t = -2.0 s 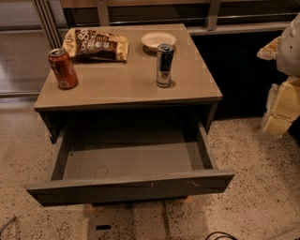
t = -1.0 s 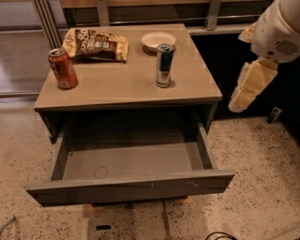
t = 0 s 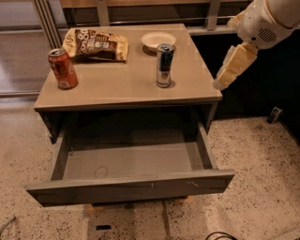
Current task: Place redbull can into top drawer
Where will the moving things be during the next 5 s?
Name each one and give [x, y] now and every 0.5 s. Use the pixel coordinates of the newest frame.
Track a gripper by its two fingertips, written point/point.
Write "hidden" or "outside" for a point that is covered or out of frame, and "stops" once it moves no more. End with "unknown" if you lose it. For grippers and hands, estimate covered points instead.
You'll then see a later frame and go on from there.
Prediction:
blue and silver Red Bull can: [165, 66] [165, 66] [165, 66] [165, 66] [165, 66] [165, 66] [165, 66] [164, 66] [165, 67] [166, 68] [166, 76]
robot gripper: [218, 87]/[217, 79] [204, 84]/[205, 75] [182, 76]/[184, 68] [171, 74]/[174, 63] [161, 75]/[165, 60] [160, 73]/[163, 59] [158, 70]/[162, 59] [158, 68]/[161, 61] [159, 69]/[162, 61] [159, 70]/[162, 62] [160, 77]/[163, 69]

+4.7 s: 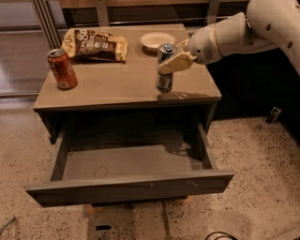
blue and silver Red Bull can: [166, 68] [167, 79] [167, 91] [161, 119] [156, 131] [152, 136] [150, 138] [149, 140] [146, 144] [145, 148] [145, 150]
robot gripper: [159, 70]/[163, 62] [160, 81]/[163, 73] [161, 92]/[164, 83] [154, 121]/[157, 112] [150, 135]/[152, 126] [146, 140]/[149, 131] [144, 143]/[147, 134] [143, 145]/[146, 136] [141, 149]/[143, 140] [140, 153]/[142, 144] [140, 155]/[142, 146]

